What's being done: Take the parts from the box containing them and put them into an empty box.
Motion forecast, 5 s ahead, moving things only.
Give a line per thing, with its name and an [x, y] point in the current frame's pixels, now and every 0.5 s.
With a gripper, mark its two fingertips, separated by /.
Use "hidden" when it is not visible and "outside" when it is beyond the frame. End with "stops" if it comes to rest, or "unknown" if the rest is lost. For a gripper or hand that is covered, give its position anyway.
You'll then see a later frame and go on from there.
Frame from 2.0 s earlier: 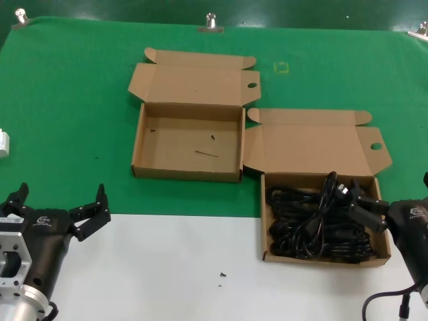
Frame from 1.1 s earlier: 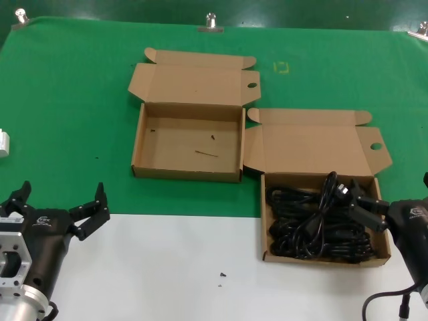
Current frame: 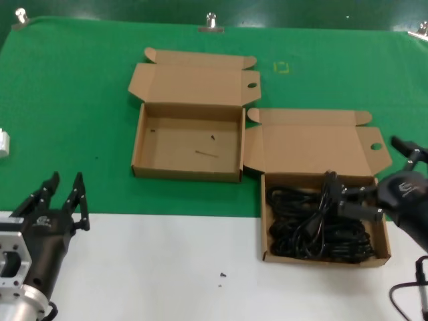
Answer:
bundled black power cord: [318, 217] [318, 217] [318, 217] [318, 217] [318, 217] [318, 217] [318, 217] [318, 215] [319, 211] [321, 208] [319, 201]
robot's left gripper: [62, 175]/[83, 176] [69, 175]/[77, 175] stops
robot's right gripper: [327, 177]/[388, 141] [329, 228]/[347, 157] [363, 236]/[346, 168] [365, 253]/[333, 196] [340, 238]/[311, 183] [326, 248]/[298, 193] [331, 261]/[301, 208] [331, 259]/[303, 208] [323, 252]/[302, 212] [319, 244]/[306, 220] [315, 237]/[308, 224]

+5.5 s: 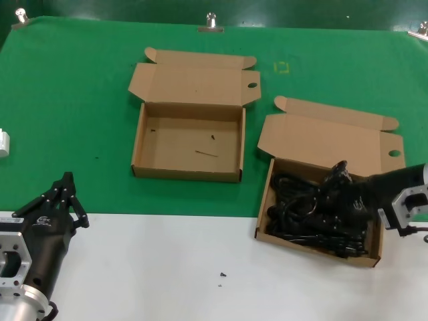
bundled black power cord: [318, 195] [310, 176] [302, 157] [277, 139] [242, 120] [214, 113] [199, 105] [199, 122] [196, 128] [195, 134] [195, 135]
robot's right gripper: [308, 221]/[303, 209] [306, 192]/[303, 180] [298, 169]/[296, 157] [267, 154]/[265, 142] [232, 133]/[232, 121] [204, 125]/[204, 112] [188, 115]/[191, 104] [190, 136]/[192, 124] [185, 140]/[187, 128] [184, 147]/[185, 136] [184, 147]/[185, 136]

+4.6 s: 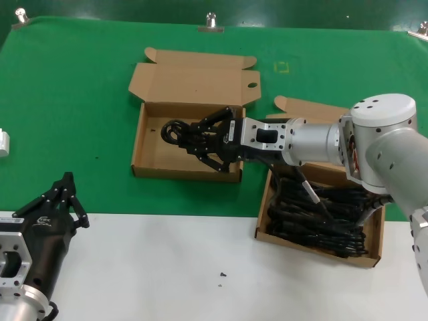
bundled black power cord: [195, 135] [195, 135] [202, 132] [201, 130] [195, 134] [197, 137] [198, 141] [198, 150] [198, 154] stops
robot's right gripper: [184, 147]/[185, 136] [184, 147]/[185, 136] [191, 145]/[192, 134] [190, 141]/[191, 130] [182, 155]/[182, 144] [186, 155]/[186, 145] [185, 158]/[185, 148] [185, 161]/[185, 144] [187, 170]/[187, 136] [189, 178]/[190, 128] [191, 183]/[192, 124]

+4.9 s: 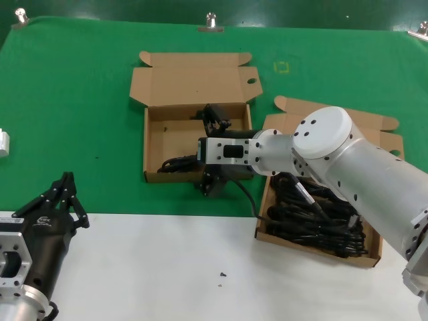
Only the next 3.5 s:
robot's left gripper: [70, 175]/[76, 175] [65, 175]/[80, 176] [51, 177]/[91, 179] [38, 181]/[101, 184] [33, 183]/[104, 186] stops
robot's right gripper: [191, 182]/[192, 124] [191, 183]/[192, 123] [191, 183]/[192, 123] [191, 183]/[192, 123] [188, 186]/[190, 126] [163, 205]/[181, 147] [162, 206]/[197, 156] [196, 195]/[245, 159]

